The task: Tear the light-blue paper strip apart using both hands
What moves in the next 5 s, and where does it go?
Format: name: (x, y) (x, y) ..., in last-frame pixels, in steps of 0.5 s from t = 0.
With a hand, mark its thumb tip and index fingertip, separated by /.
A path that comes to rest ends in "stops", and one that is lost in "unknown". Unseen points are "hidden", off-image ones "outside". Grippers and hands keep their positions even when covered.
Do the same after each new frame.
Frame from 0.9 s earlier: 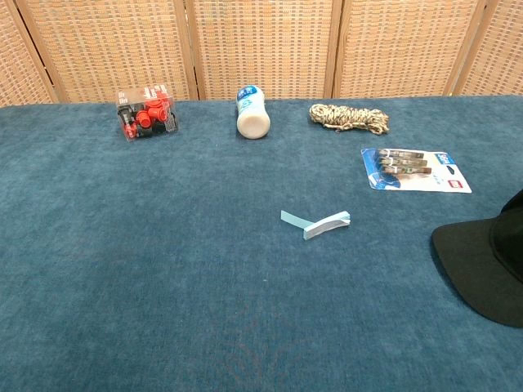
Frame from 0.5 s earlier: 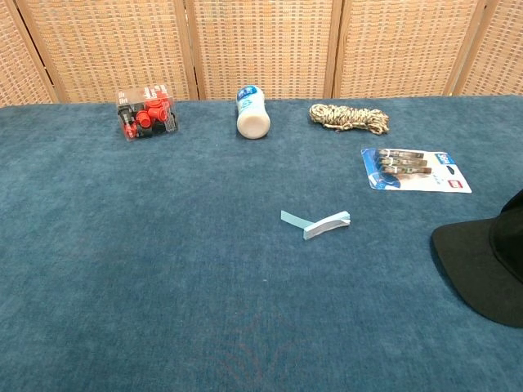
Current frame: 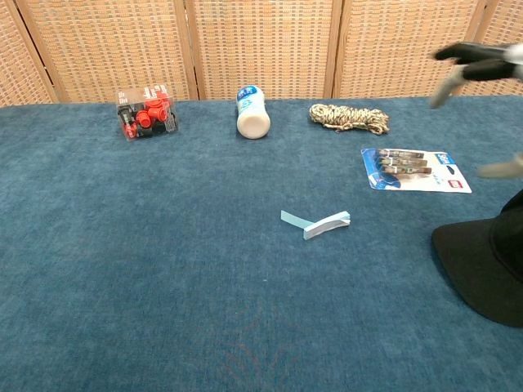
light-blue paper strip pad: (326, 225) (326, 225) (326, 225) (326, 225) (326, 225) (326, 225) (324, 227) (318, 219) (305, 194) (286, 181) (274, 182)
thin light-blue paper strip: (297, 221) (297, 221) (297, 221) (297, 221) (297, 221) (297, 221) (296, 222) (289, 215) (276, 189) (257, 175) (244, 177)
left robot hand: outside outside outside outside outside outside outside outside outside (125, 133)/(153, 71) (185, 156)/(204, 119)
right robot hand: (479, 172)/(432, 106) (336, 191)/(320, 167) (346, 208)/(333, 192) (353, 219)/(341, 209) (350, 222)/(340, 212) (344, 223)/(337, 215) (339, 221)/(335, 217) (333, 212)/(329, 208) (320, 189)/(317, 184) (302, 175)/(299, 170) (290, 176)/(287, 171)

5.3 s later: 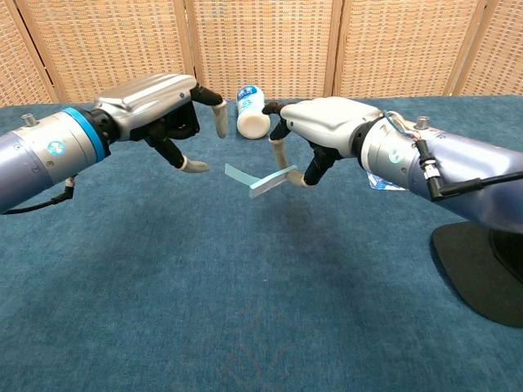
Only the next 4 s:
light-blue paper strip pad: (272, 181) (276, 179) (278, 178) (279, 178) (282, 175) (287, 170) (295, 170) (302, 188) (313, 220)
thin light-blue paper strip: (243, 176) (247, 173) (250, 174) (252, 174) (255, 171) (246, 167) (204, 156) (147, 165) (107, 216)
left robot hand: (208, 167)/(222, 136) (232, 172)/(238, 153) (239, 171)/(240, 159) (242, 169)/(241, 163) (245, 169)/(242, 164) (235, 165)/(232, 160) (191, 156)/(188, 152) (118, 144)/(120, 113) (38, 136)/(51, 39)
right robot hand: (288, 175)/(284, 170) (292, 173)/(289, 167) (293, 172)/(291, 167) (294, 172)/(292, 166) (296, 169)/(294, 164) (303, 164)/(300, 159) (311, 165)/(309, 160) (328, 165)/(316, 137) (367, 153)/(330, 69)

